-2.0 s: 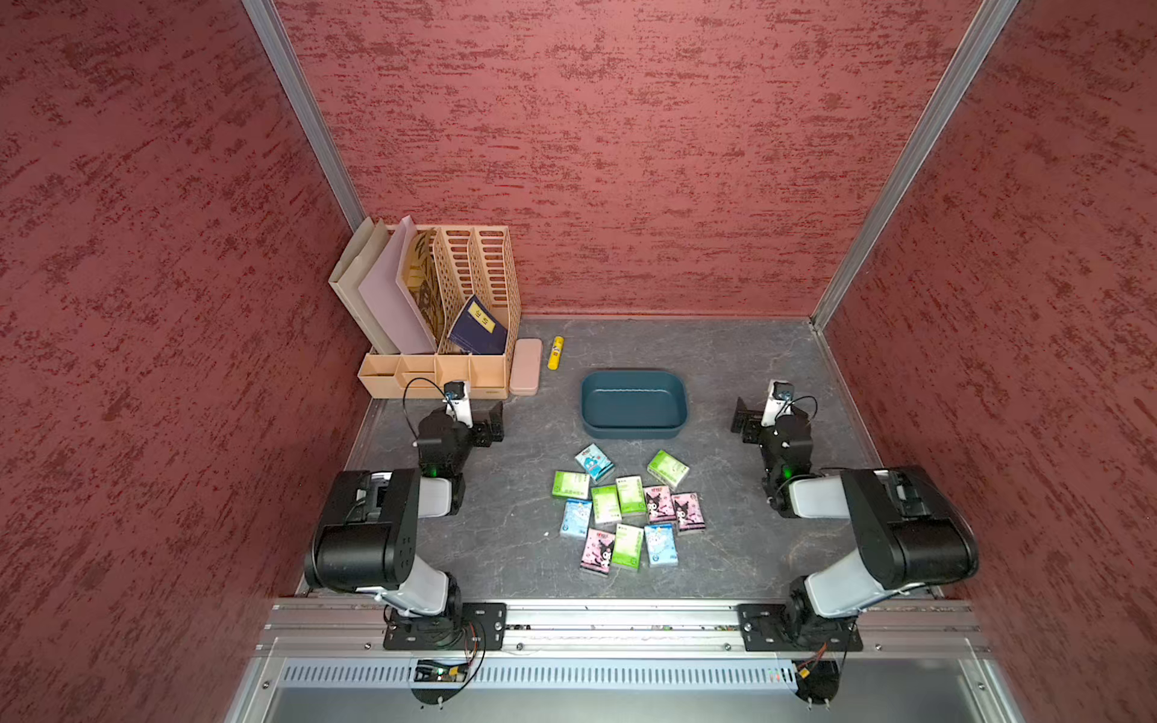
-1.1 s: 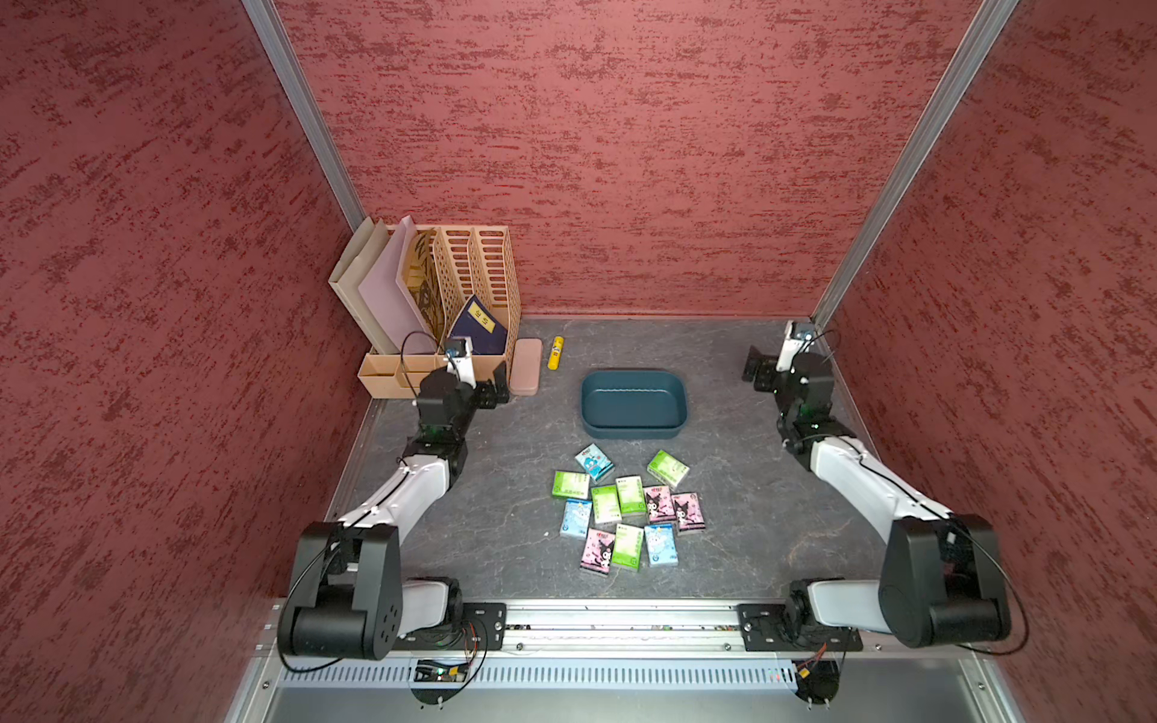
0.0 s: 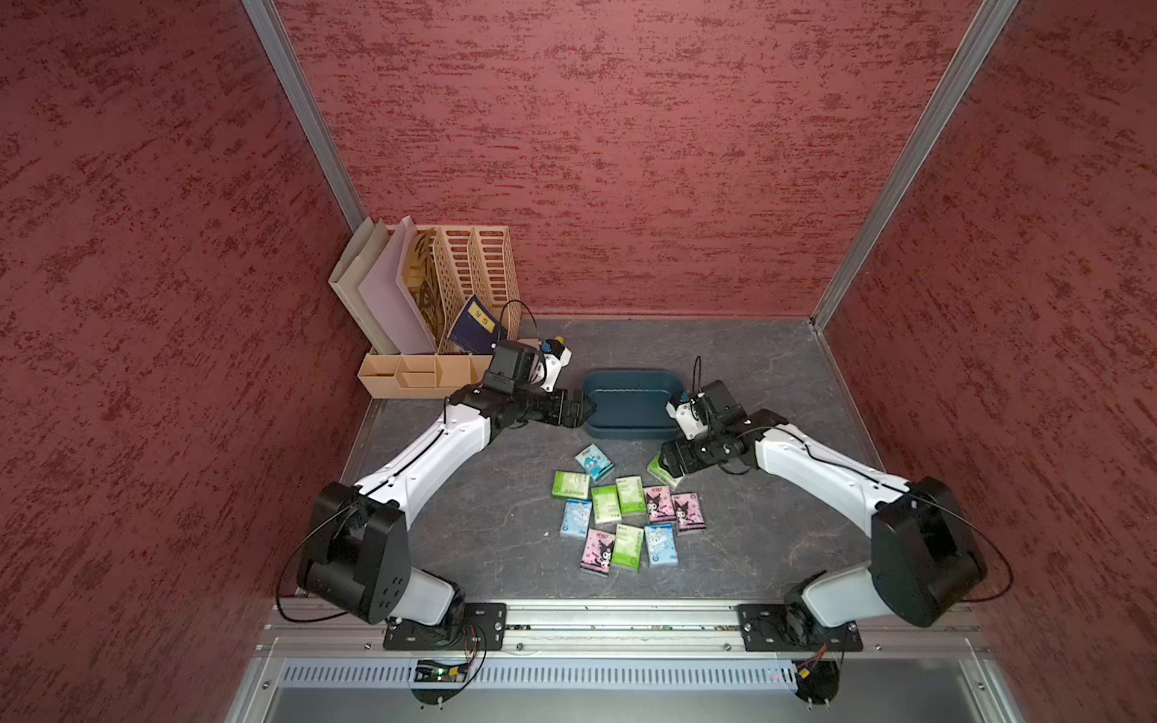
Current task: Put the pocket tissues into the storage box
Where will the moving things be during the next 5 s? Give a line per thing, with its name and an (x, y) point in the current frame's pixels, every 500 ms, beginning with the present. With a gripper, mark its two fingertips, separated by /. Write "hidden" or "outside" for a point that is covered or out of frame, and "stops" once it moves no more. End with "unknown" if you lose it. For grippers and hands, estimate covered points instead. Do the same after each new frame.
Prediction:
green tissue pack: (667, 468) (667, 468) (667, 468) (664, 464) (636, 419) (611, 399) (604, 405) stops
robot's left gripper: (560, 401)/(596, 408) (564, 402)/(599, 407) (565, 402)/(600, 407) (561, 400)/(595, 404) (546, 383)/(579, 380) (535, 382)/(568, 375) (533, 392)/(566, 384) (533, 390)/(566, 382) (533, 390)/(566, 383) (533, 391)/(566, 383) (511, 394)/(545, 382)
robot's right gripper: (660, 464)/(691, 453) (655, 468)/(681, 455) (655, 475)/(679, 462) (660, 469)/(672, 462) (646, 432)/(657, 424) (607, 404)/(620, 401) (598, 398)/(611, 398) (597, 396)/(613, 397) (590, 392)/(615, 395) (594, 384)/(622, 385) (603, 418)/(625, 408)

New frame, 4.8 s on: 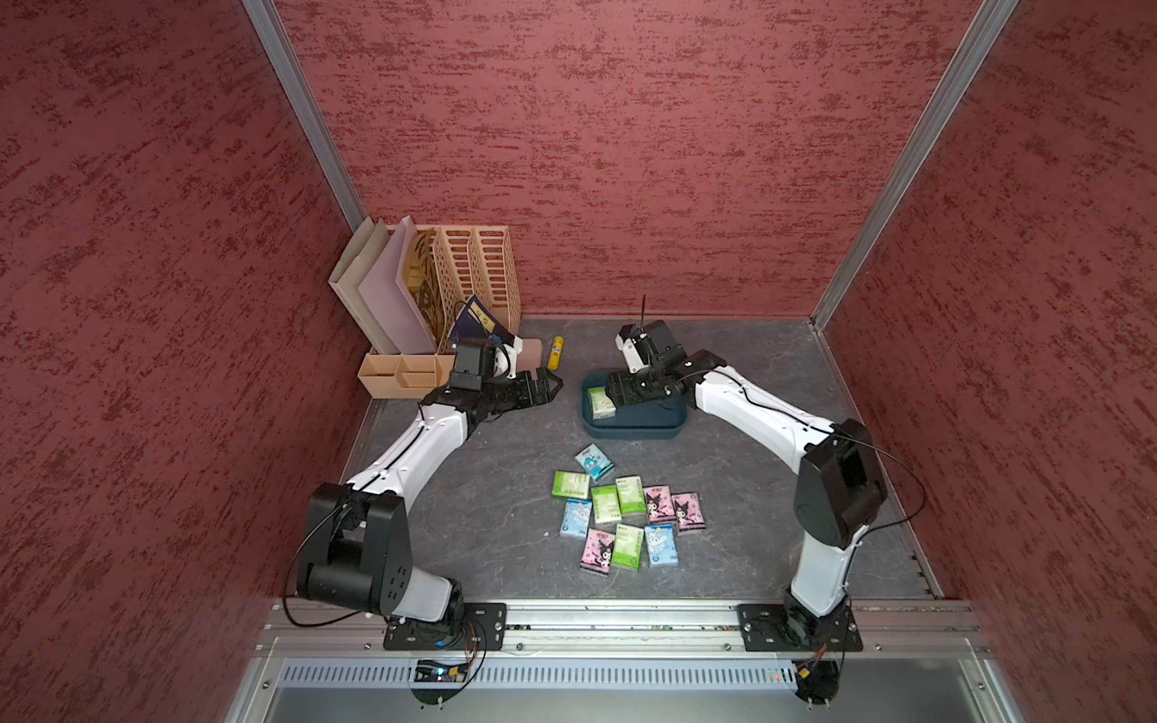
teal-blue tissue pack: (595, 461) (595, 461) (595, 461) (595, 461) (594, 460) (606, 432) (620, 405) stops
robot's left gripper: (527, 391)/(561, 383) (502, 403)/(535, 390) (499, 415)/(531, 400) (515, 418)/(548, 406) (524, 423)/(557, 411) (541, 409)/(570, 398) (582, 410)/(608, 402) (585, 410)/(612, 400) (583, 411)/(610, 402) (582, 410)/(610, 401) (572, 410)/(600, 400)
robot's right gripper: (606, 392)/(633, 385) (585, 459)/(605, 443) (585, 465)/(605, 451) (586, 469)/(608, 455) (591, 467)/(603, 460) (591, 438)/(603, 431) (630, 404)/(645, 402) (622, 397)/(636, 396) (624, 400)/(639, 399) (617, 395)/(637, 395) (612, 395)/(635, 396)

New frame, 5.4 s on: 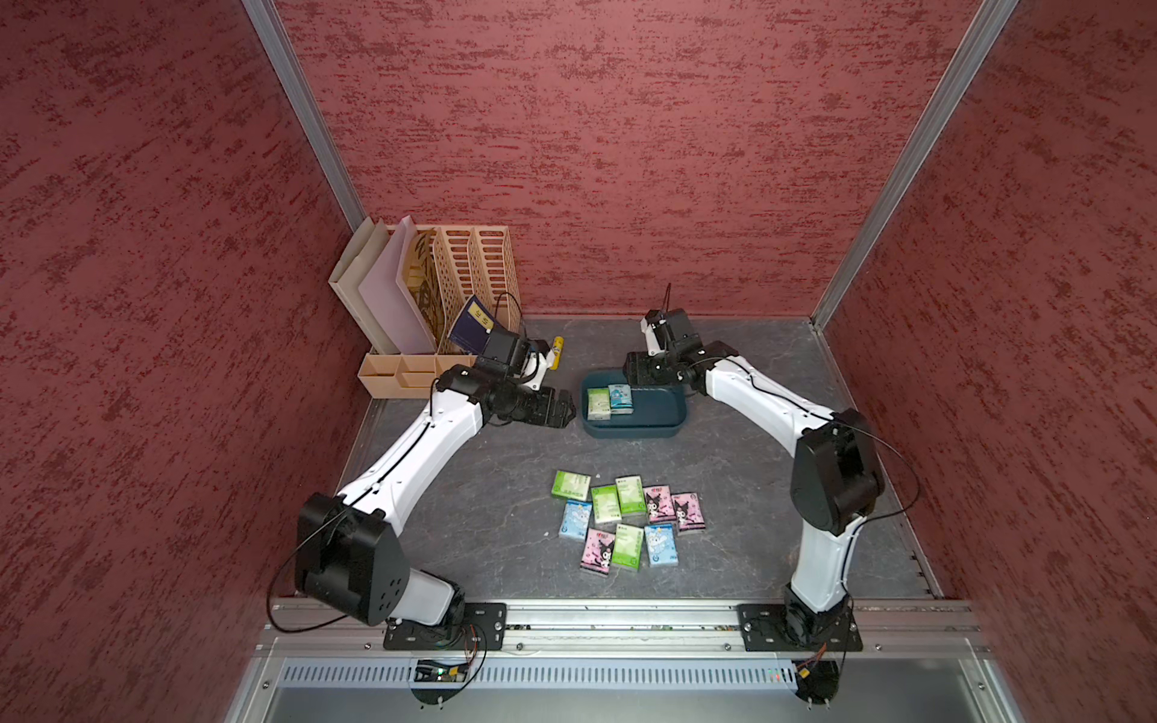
green tissue pack: (571, 484) (571, 484) (571, 484) (571, 484) hidden hidden (558, 476) (603, 431) (645, 391) stops
robot's left gripper: (533, 408)/(574, 414) (548, 430)/(574, 462) (571, 450)/(588, 488) (561, 464)/(580, 501) (557, 459)/(578, 494) (548, 460)/(568, 486) (552, 466)/(562, 477) (591, 388)/(608, 398) (644, 387)/(663, 389) stops
robot's right gripper: (626, 370)/(653, 369) (643, 397)/(671, 394) (647, 400)/(675, 397) (647, 401)/(675, 397) (648, 400)/(676, 397) (648, 403)/(676, 400) (648, 403)/(676, 400) (671, 378)/(700, 381) (699, 370)/(728, 377) (698, 380)/(727, 387) (697, 384)/(725, 391)

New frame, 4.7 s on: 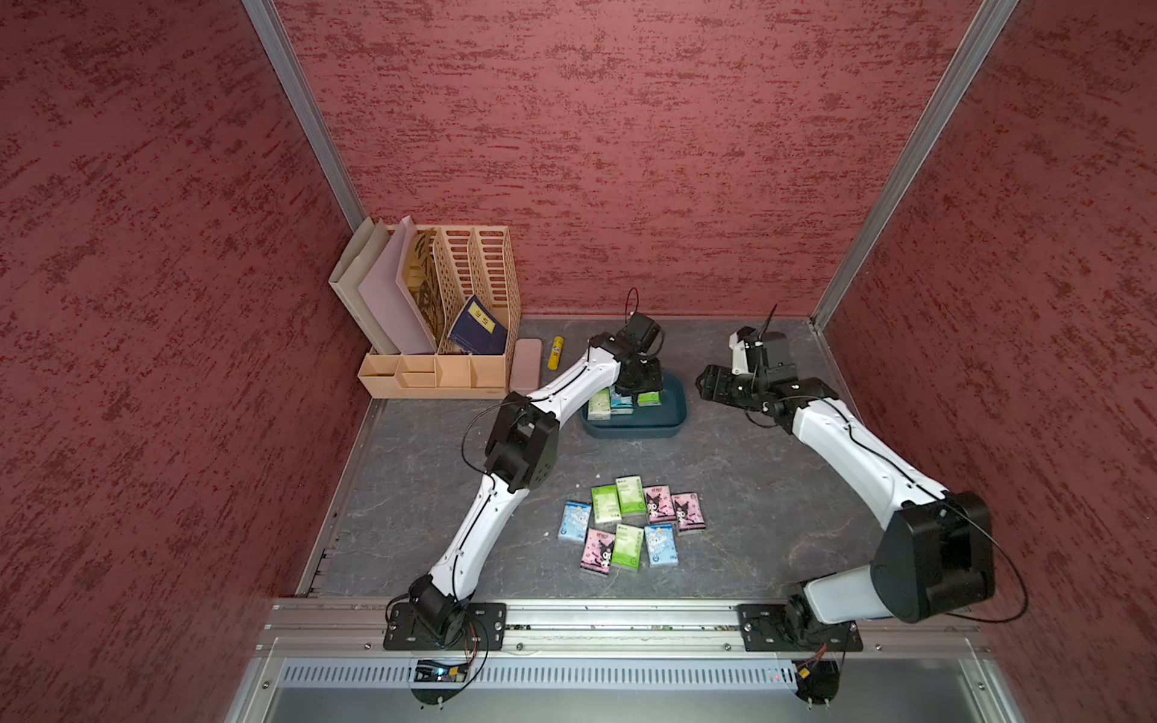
robot's left gripper: (641, 389)/(660, 385) (629, 388)/(665, 381) (625, 352)/(661, 342) (528, 352)/(560, 336) (487, 361)/(519, 343) (478, 372)/(508, 353) stops
robot's right gripper: (698, 381)/(726, 388) (696, 384)/(725, 391) (682, 385)/(707, 390) (628, 395)/(644, 394) (603, 417)/(616, 415) (597, 420)/(611, 418) (596, 417)/(609, 415) (598, 410)/(615, 408) (662, 382)/(670, 382) (664, 394)/(668, 393) (658, 397)/(662, 397)

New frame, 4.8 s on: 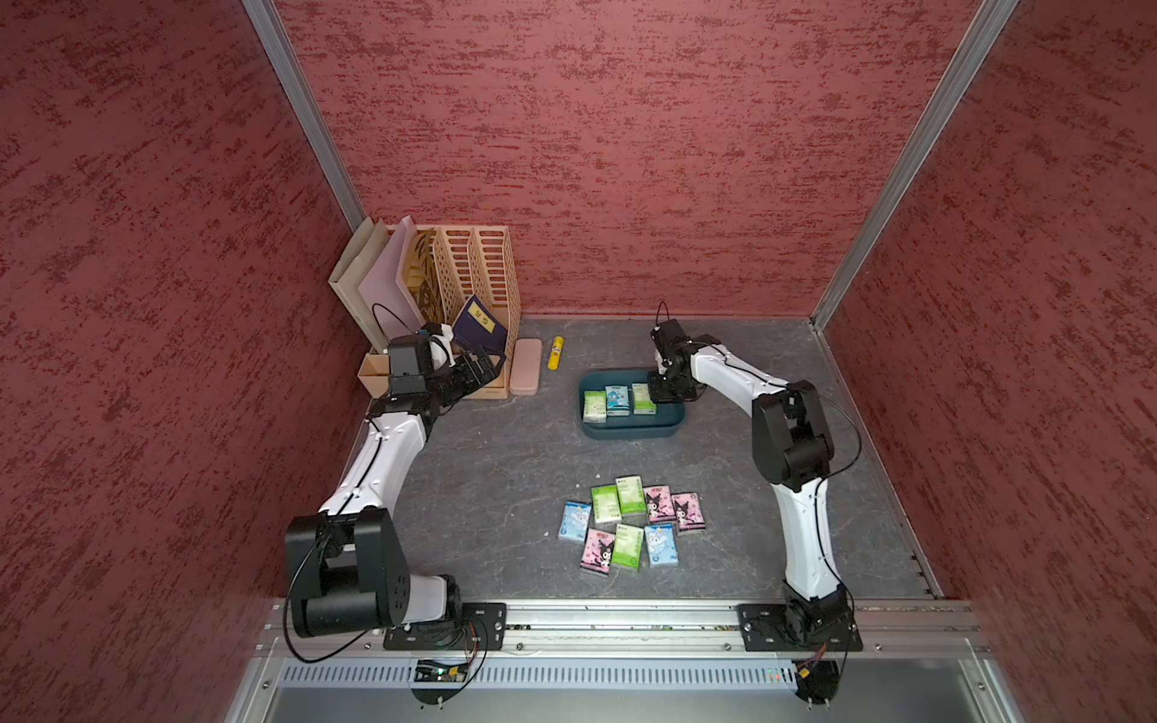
green tissue pack: (631, 495) (631, 495) (631, 495) (631, 495) (631, 495) (631, 495) (629, 496) (630, 472) (642, 422) (662, 397) (662, 397)
robot's left gripper: (474, 375)/(504, 356) (474, 375)/(504, 356) (478, 377)/(508, 358) (528, 366)/(562, 358) (558, 386)/(588, 376) (562, 388)/(592, 377) (562, 388)/(592, 377) (559, 388)/(590, 378) (562, 380)/(594, 371) (572, 377)/(606, 373) (570, 381)/(603, 377)
robot's right gripper: (661, 399)/(665, 399) (649, 395)/(654, 395) (645, 394)/(659, 394) (646, 396)/(670, 394) (628, 465)/(650, 461) (619, 475)/(639, 471) (623, 484)/(639, 481) (627, 473)/(630, 473) (663, 383)/(666, 382) stops

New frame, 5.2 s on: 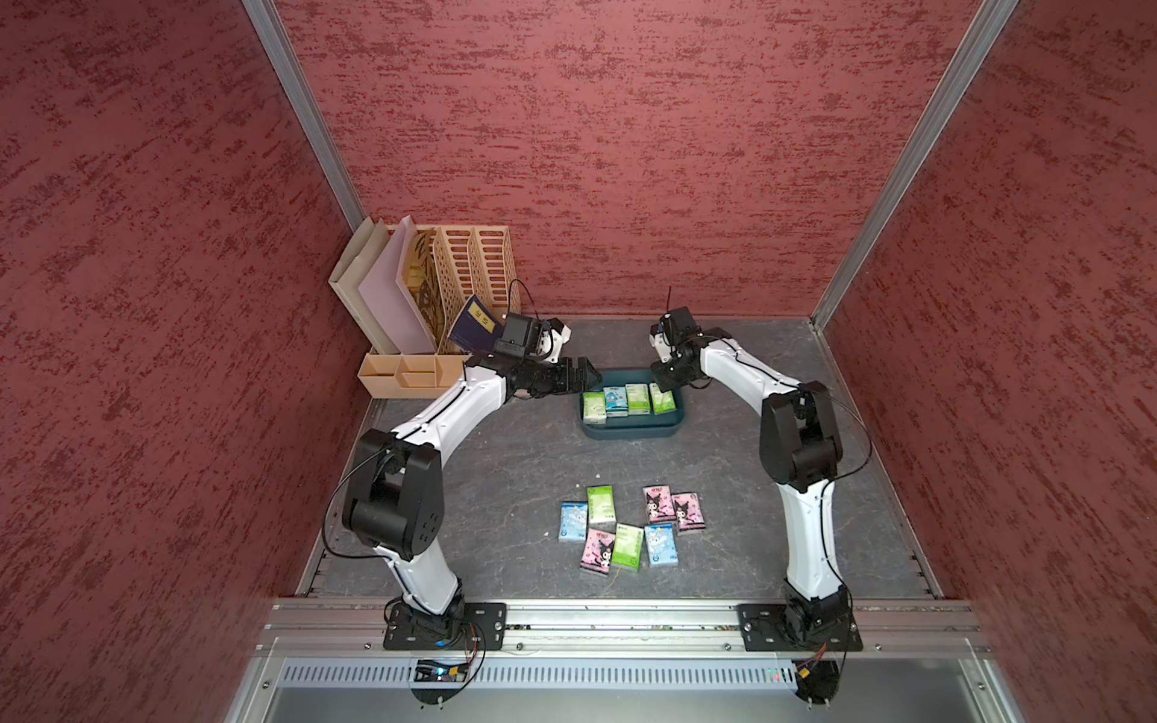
light blue tissue pack: (573, 521) (573, 521) (573, 521) (573, 521) (573, 521) (571, 522) (563, 520) (563, 499) (578, 453) (593, 407) (598, 396)
robot's left gripper: (567, 384)/(601, 380) (556, 392)/(589, 386) (530, 417)/(566, 408) (543, 489)/(582, 480) (538, 520)/(581, 516) (547, 527)/(588, 526) (548, 524)/(574, 524) (550, 494)/(573, 493) (587, 380)/(609, 378) (588, 393)/(610, 392) (582, 391)/(611, 389)

